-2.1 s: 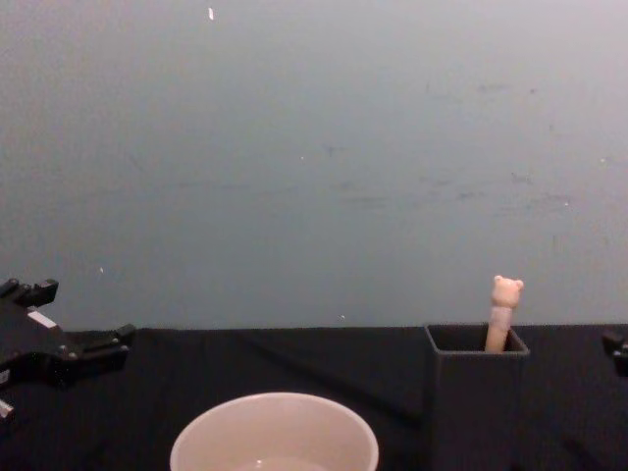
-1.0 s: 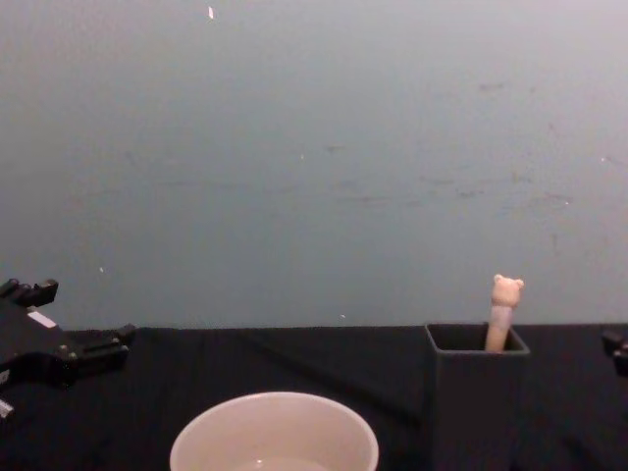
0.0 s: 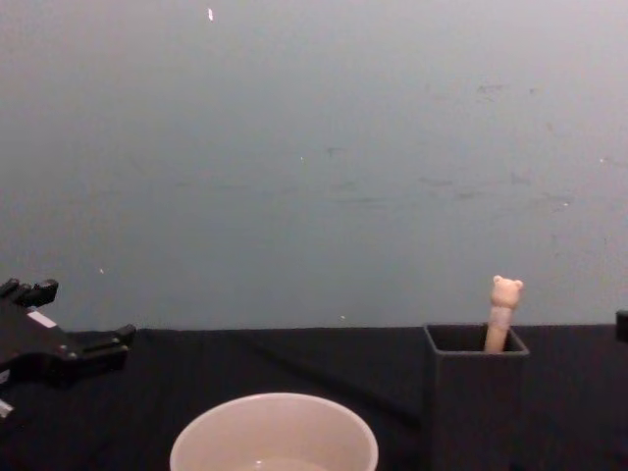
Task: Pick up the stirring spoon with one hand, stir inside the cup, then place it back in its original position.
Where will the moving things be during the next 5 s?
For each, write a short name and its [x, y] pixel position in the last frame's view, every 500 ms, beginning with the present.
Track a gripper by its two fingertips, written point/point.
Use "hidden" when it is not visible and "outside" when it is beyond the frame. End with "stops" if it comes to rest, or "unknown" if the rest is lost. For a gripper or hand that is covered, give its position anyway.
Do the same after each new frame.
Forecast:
spoon with bear-shaped handle: [488, 382] [488, 382] [488, 382] [488, 382] [488, 382] [488, 382] [490, 381] [493, 381] [493, 379] [496, 349] [502, 278]
robot's right gripper: [626, 326]/outside [543, 320]/[597, 292] [485, 316]/[541, 292] [466, 314]/[521, 294] [466, 313]/[522, 294] [467, 312]/[520, 294] [479, 307]/[507, 298] [490, 305]/[502, 300] [490, 305]/[502, 300] [492, 285]/[504, 282] [510, 213]/[521, 213]

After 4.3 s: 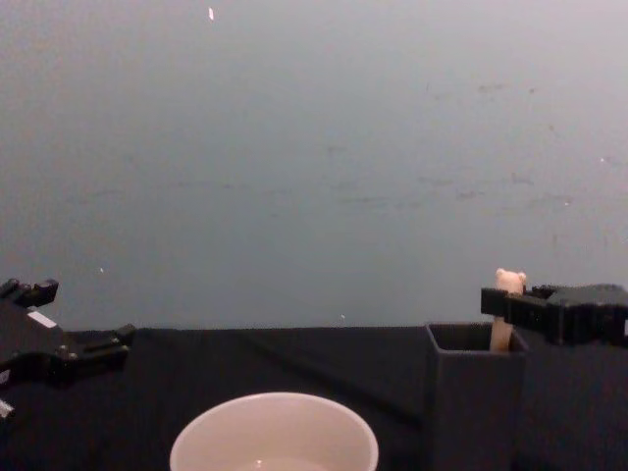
spoon with bear-shaped handle: [494, 377] [499, 306] [505, 236] [462, 239] [387, 291] [316, 349] [263, 403] [257, 385] [273, 397] [292, 420] [297, 415]
robot's right gripper: [491, 302]/[503, 298] [501, 242]/[513, 241] [521, 163]/[532, 165] [504, 97]/[515, 102] [405, 133]/[416, 136] [314, 247]/[327, 244] [256, 308]/[270, 301] [234, 302]/[249, 296] [298, 284]/[312, 279] [327, 322]/[340, 316] [252, 344]/[267, 336]

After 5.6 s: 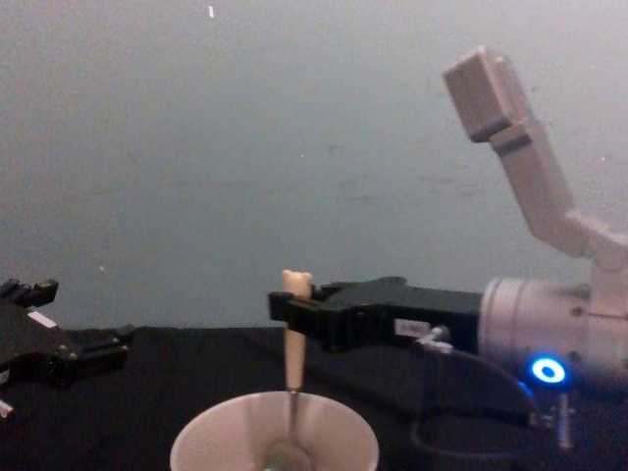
spoon with bear-shaped handle: [293, 387] [329, 404] [290, 427] [263, 403] [305, 396] [292, 428] [263, 414] [290, 387] [317, 383] [316, 365] [356, 263]
robot's right gripper: [276, 305]/[292, 298] [330, 318]/[344, 310] [271, 339]/[286, 331] [248, 310]/[263, 303] [303, 309]/[316, 301] [286, 340]/[299, 329] [237, 331]/[252, 321] [280, 296]/[294, 288] [306, 304]/[320, 296] [308, 274]/[323, 269] [366, 169]/[380, 171]

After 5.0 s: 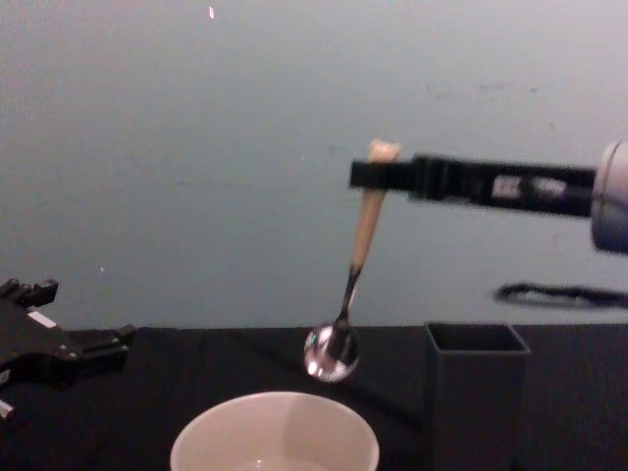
spoon with bear-shaped handle: [356, 263] [438, 192] [469, 228] [492, 271] [483, 335] [483, 363] [486, 369] [488, 377] stops
robot's right gripper: [366, 169]/[380, 171] [454, 107]/[468, 112] [511, 123]/[524, 127] [498, 189]/[511, 191] [485, 261]/[499, 262] [488, 286]/[501, 287] [489, 289]/[503, 289] [489, 288]/[503, 288] [470, 287]/[514, 287] [475, 229]/[540, 231] [545, 221]/[626, 213]

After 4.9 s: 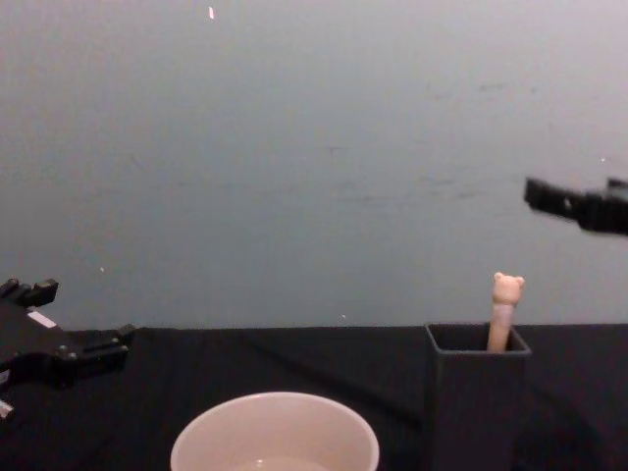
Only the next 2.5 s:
robot's right gripper: [536, 197]/[616, 194] [562, 359]/outside [560, 375]/outside stops

